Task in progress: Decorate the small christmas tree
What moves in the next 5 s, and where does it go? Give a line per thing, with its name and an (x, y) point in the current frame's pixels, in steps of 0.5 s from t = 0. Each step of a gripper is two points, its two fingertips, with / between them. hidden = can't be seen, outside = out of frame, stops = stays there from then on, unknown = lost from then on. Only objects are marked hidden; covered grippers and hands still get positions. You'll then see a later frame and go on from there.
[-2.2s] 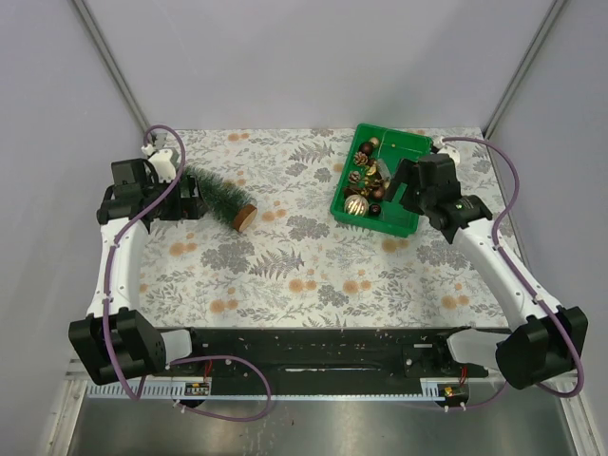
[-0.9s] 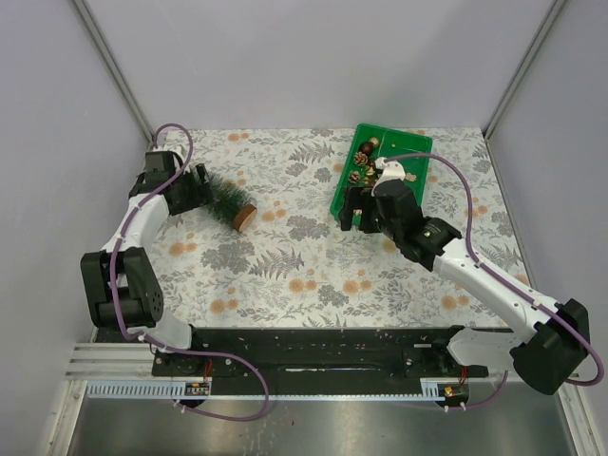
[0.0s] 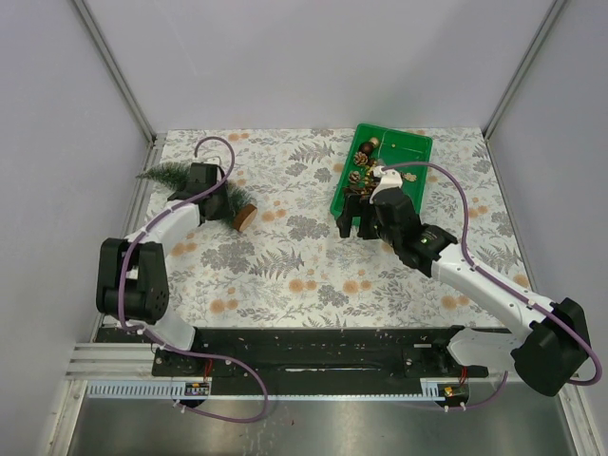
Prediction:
small green Christmas tree: (213, 194) (224, 203) (258, 215) (266, 216) (266, 216) (270, 214) (279, 208) (300, 208) (319, 211) (300, 210) (277, 204)
robot's left gripper: (225, 213)/(232, 212) (257, 217)/(257, 217) (282, 248)/(302, 258) (246, 220)/(272, 226) (240, 229)/(263, 224) (254, 218)/(255, 218) (279, 211)/(279, 211) (306, 232)/(306, 232) (311, 240)/(311, 240) (295, 242)/(307, 256) (288, 243)/(302, 261)

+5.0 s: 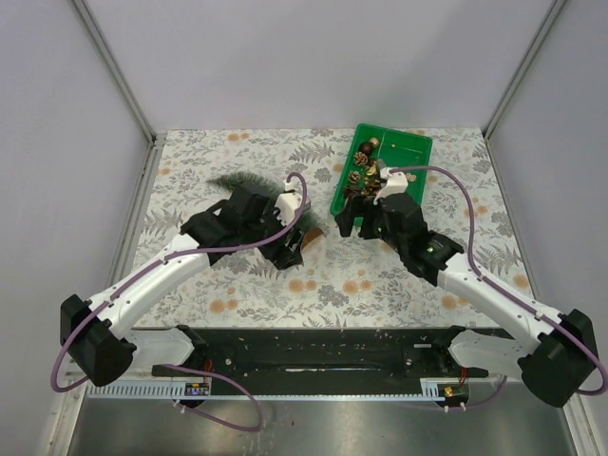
small green Christmas tree: (277, 204) (261, 187) (272, 205) (283, 223) (293, 238) (296, 239) (299, 240) (294, 219) (292, 210) (296, 218) (290, 219)
robot's left gripper: (288, 243)/(302, 261) (234, 210)/(262, 222) (219, 214)/(247, 222) (216, 214)/(244, 222) (216, 217)/(245, 225) (203, 217)/(232, 221) stops
robot's right gripper: (337, 217)/(367, 215) (285, 187)/(312, 181) (290, 211)/(301, 208) (328, 249)/(338, 248) (333, 229)/(362, 226) (273, 212)/(299, 200) (282, 219)/(285, 217) (291, 202)/(291, 202) (305, 212)/(305, 212) (310, 210)/(310, 210) (303, 210)/(303, 210)

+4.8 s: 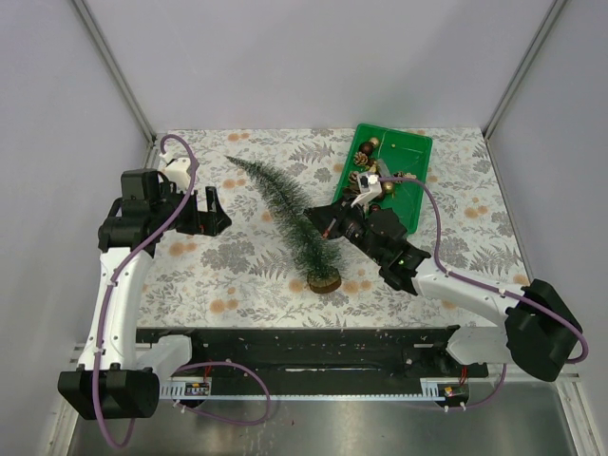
small green Christmas tree: (297, 226) (293, 226) (298, 241) (294, 238) (295, 247) (304, 252) (313, 255) stops
robot's left gripper: (201, 216)/(230, 220) (202, 215)/(231, 219) (208, 214)/(236, 217) (215, 215)/(241, 217) (223, 210)/(248, 213) (229, 207)/(254, 213) (232, 207)/(256, 214) (233, 208)/(256, 214) (231, 207)/(255, 214) (229, 209)/(254, 217) (229, 211)/(254, 219)
robot's right gripper: (306, 210)/(306, 210) (310, 227)/(310, 227) (309, 229)/(309, 229) (305, 229)/(305, 229) (305, 235)/(305, 235) (318, 243)/(318, 243) (325, 248)/(326, 247) (332, 258)/(341, 256) (363, 243)/(381, 240) (363, 161)/(387, 166) (369, 198)/(388, 197)

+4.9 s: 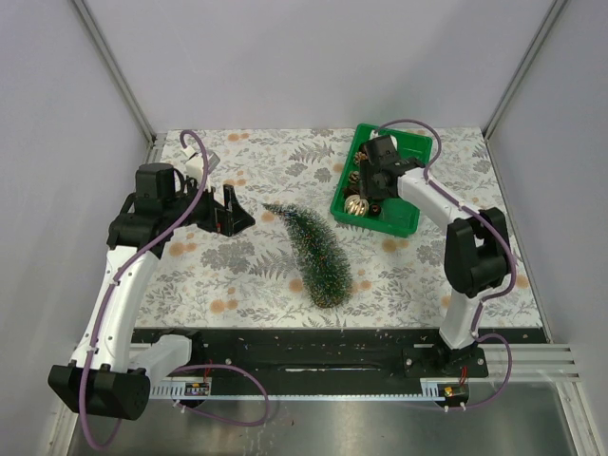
robot's right gripper: (367, 196)/(388, 195) (376, 202)/(378, 202) (382, 168)/(382, 168) (371, 210)/(393, 209) (370, 205)/(388, 204) (372, 207)/(388, 205) (374, 207)/(389, 207) (370, 214)/(386, 213) (380, 207)/(380, 207) (380, 192)/(387, 193) (353, 198)/(377, 213)

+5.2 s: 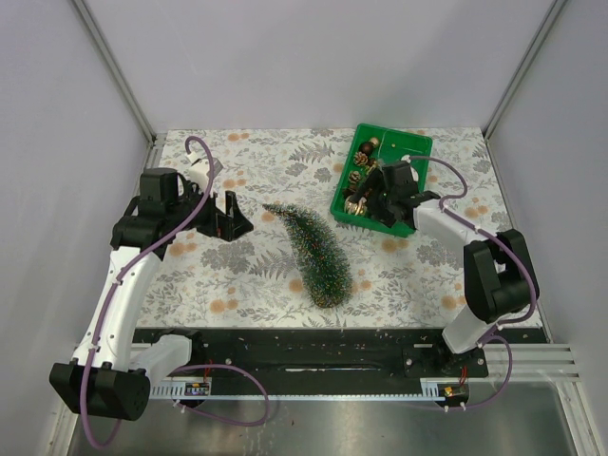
thin wire light string with clear battery box: (382, 170) (382, 170) (382, 170) (382, 161) (376, 144) (359, 132) (344, 116) (345, 122) (345, 122) (344, 114) (329, 92)
robot's left gripper: (227, 216)/(252, 225) (226, 216)/(252, 225) (225, 215)/(251, 225) (224, 215)/(250, 225) (221, 191)/(249, 201) (229, 153)/(257, 165) (270, 134)/(293, 153) (323, 134)/(329, 165) (352, 125)/(351, 149) (352, 112)/(352, 112) (278, 33)/(278, 33)
robot's right gripper: (352, 200)/(373, 216) (364, 198)/(369, 203) (367, 199)/(367, 199) (385, 109)/(385, 109) (340, 48)/(340, 48) (321, 57)/(321, 57) (329, 50)/(329, 50) (316, 56)/(316, 56) (316, 52)/(316, 52) (330, 56)/(330, 56) (362, 93)/(362, 93)

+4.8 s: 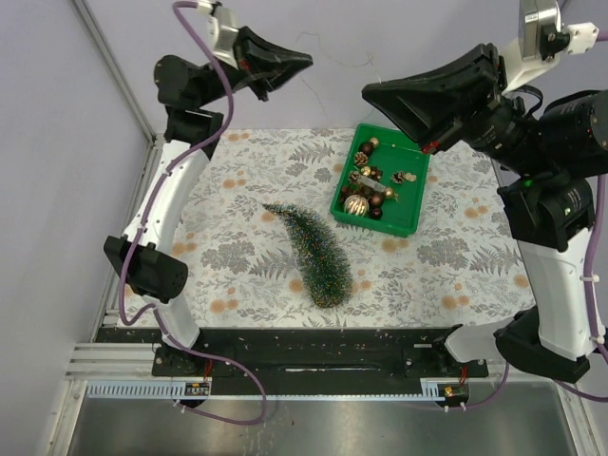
thin wire light string with clear battery box: (342, 100) (304, 96) (277, 153) (276, 173) (309, 163) (338, 183) (340, 209) (323, 238) (313, 268) (322, 296) (319, 307)
robot's left gripper: (309, 56)/(309, 56) (241, 31)/(241, 31) (254, 156)/(258, 162) (240, 161)/(261, 186) (230, 154)/(254, 182) (223, 178)/(248, 205) (224, 189)/(248, 216) (234, 207)/(249, 252) (311, 252)/(306, 300) (354, 268)/(350, 314) (372, 270)/(371, 315)
robot's right gripper: (364, 86)/(364, 86) (350, 90)/(350, 90) (332, 100)/(332, 100) (350, 75)/(350, 75) (393, 47)/(393, 47) (470, 52)/(470, 52) (462, 111)/(462, 111) (449, 210)/(449, 210) (482, 257)/(482, 257) (479, 308)/(479, 308) (456, 349)/(456, 349)

